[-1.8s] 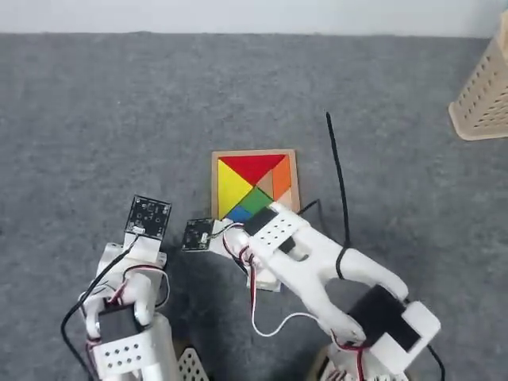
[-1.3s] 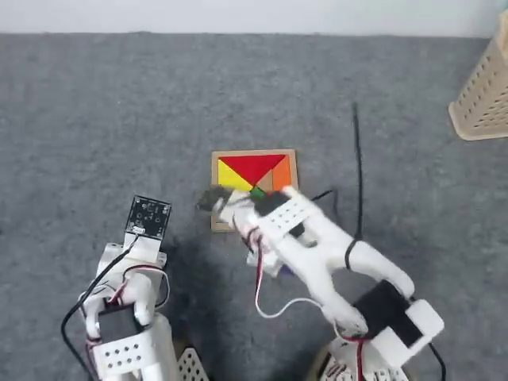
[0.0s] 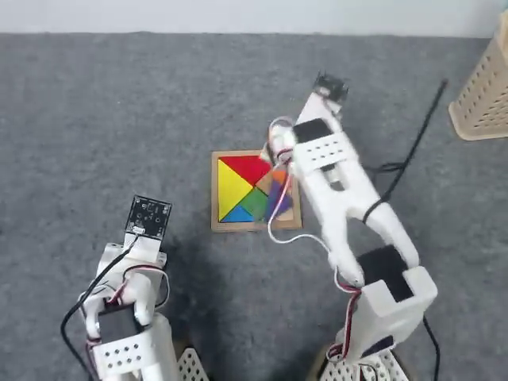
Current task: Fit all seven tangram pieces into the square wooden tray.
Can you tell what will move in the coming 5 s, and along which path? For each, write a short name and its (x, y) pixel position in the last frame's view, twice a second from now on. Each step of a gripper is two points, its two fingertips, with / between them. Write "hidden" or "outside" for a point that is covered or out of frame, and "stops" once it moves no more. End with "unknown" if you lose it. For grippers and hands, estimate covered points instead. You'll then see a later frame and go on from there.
right gripper: (291, 175)/(284, 187) (280, 181)/(282, 193) (287, 187)/(291, 200) (329, 212)/(332, 223) (373, 259)/(376, 267) (387, 265)/(389, 273) (393, 268)/(395, 275) stops

